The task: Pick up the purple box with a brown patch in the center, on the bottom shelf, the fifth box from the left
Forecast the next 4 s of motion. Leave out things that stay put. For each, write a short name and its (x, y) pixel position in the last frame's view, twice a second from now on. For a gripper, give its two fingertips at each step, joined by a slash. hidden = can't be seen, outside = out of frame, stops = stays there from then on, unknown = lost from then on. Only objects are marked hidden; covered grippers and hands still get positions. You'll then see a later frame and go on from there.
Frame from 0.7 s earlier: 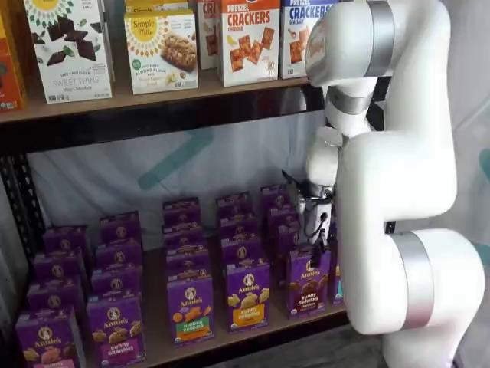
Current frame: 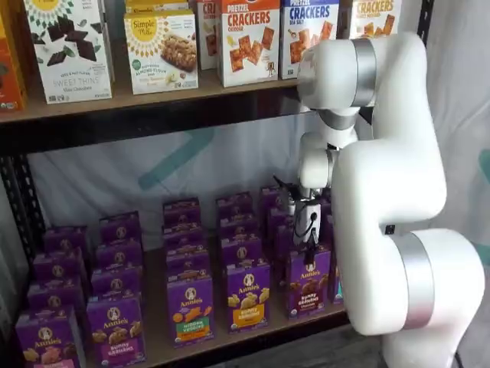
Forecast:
purple chocolate Bunny Grahams box: (308, 283) (308, 283) (308, 283) (308, 283) (308, 283) (309, 286) (309, 289) (308, 292) (310, 294)
robot gripper: (309, 265)/(303, 248) (310, 269)/(304, 252) (311, 273)/(305, 257) (311, 277)/(306, 261) (310, 277)/(306, 265) (309, 277)/(306, 267) (309, 278)/(306, 269) (307, 281)/(305, 272) (310, 282)/(308, 273)

